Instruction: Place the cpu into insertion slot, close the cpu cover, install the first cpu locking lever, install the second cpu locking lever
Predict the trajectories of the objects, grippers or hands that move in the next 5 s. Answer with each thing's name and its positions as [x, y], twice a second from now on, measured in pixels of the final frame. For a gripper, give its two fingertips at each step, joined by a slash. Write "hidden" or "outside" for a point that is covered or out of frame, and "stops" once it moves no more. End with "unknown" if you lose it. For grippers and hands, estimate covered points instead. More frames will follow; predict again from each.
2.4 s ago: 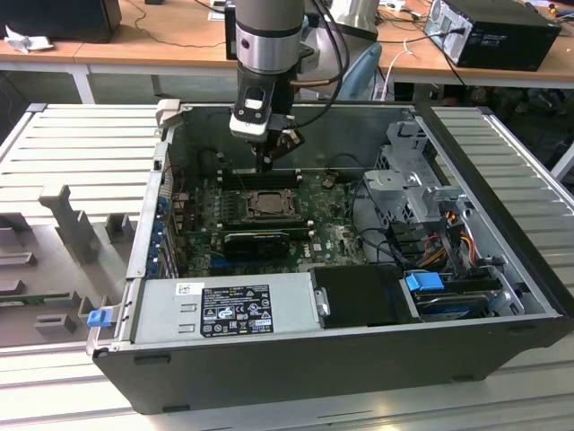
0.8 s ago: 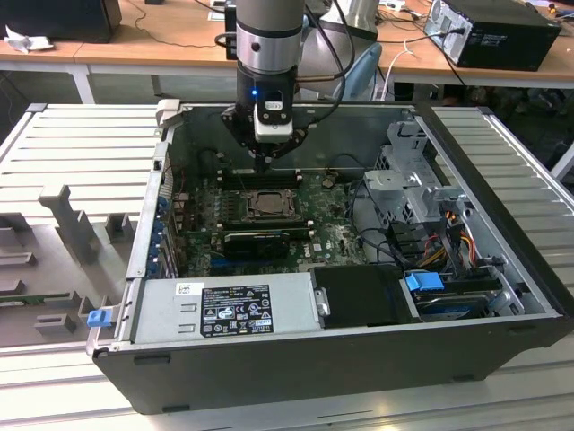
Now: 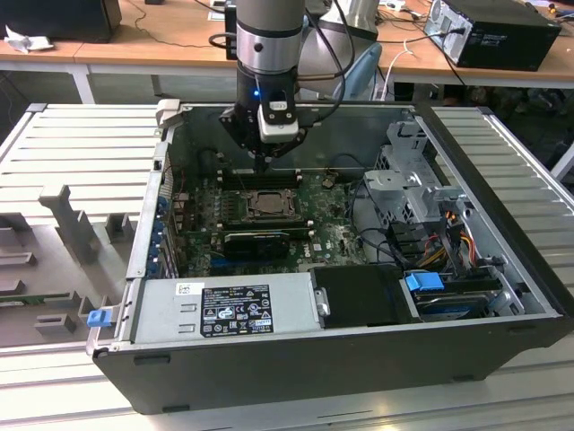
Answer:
gripper: [260, 181]/[260, 181] [260, 181]/[259, 181] [259, 182]/[258, 182] [258, 182]/[258, 182] [257, 183]/[257, 183] [257, 183]/[257, 183] [256, 183]/[256, 183] [256, 183]/[255, 183] [254, 184]/[254, 184] [243, 185]/[243, 185] [243, 184]/[242, 185]

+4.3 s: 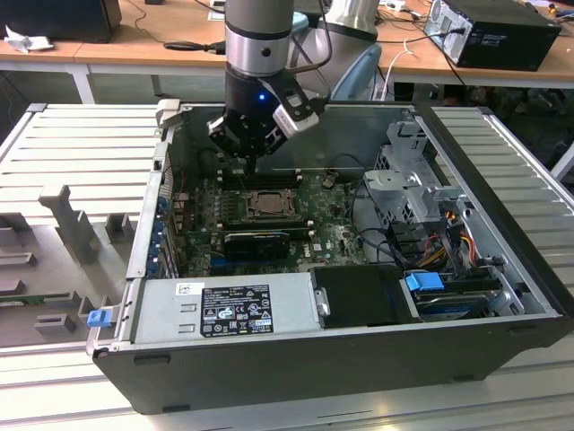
gripper: [250, 184]/[249, 184] [243, 185]/[242, 185] [243, 185]/[243, 185] [241, 185]/[241, 185] [239, 184]/[238, 184] [236, 185]/[236, 185] [233, 185]/[233, 185] [227, 186]/[227, 186] [226, 186]/[225, 186] [225, 183]/[224, 183] [224, 180]/[224, 180]

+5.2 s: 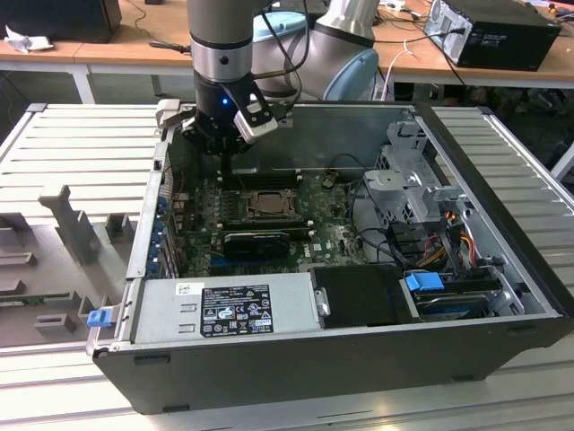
gripper: [224, 180]/[224, 180] [226, 180]/[226, 180] [228, 180]/[228, 180] [230, 179]/[229, 179] [231, 179]/[230, 179] [231, 179]/[231, 179] [233, 179]/[233, 179] [234, 179]/[234, 179] stops

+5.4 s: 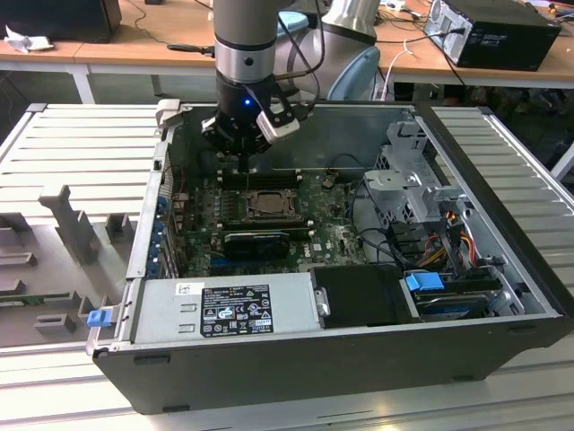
metal cpu locking lever: [248, 177] [257, 179] [266, 181] stops
gripper: [242, 179]/[241, 179] [246, 180]/[246, 180] [251, 179]/[250, 179] [251, 179]/[250, 179] [251, 178]/[251, 178] [252, 180]/[252, 180] [258, 185]/[257, 185] [261, 186]/[261, 186] [266, 187]/[265, 187] [270, 186]/[270, 186] [273, 188]/[273, 188]

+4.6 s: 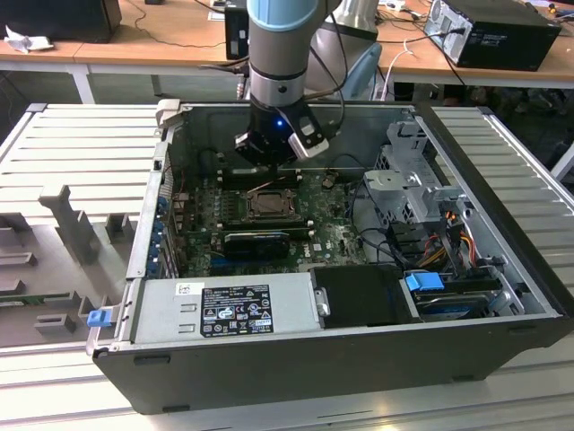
gripper: [271, 186]/[270, 186] [274, 188]/[273, 188] [276, 190]/[276, 190] [276, 192]/[276, 192] [277, 192]/[277, 192] [277, 193]/[277, 193] [277, 194]/[277, 194] [277, 195]/[277, 195] [277, 197]/[277, 197] [277, 194]/[277, 194] [278, 191]/[277, 191]

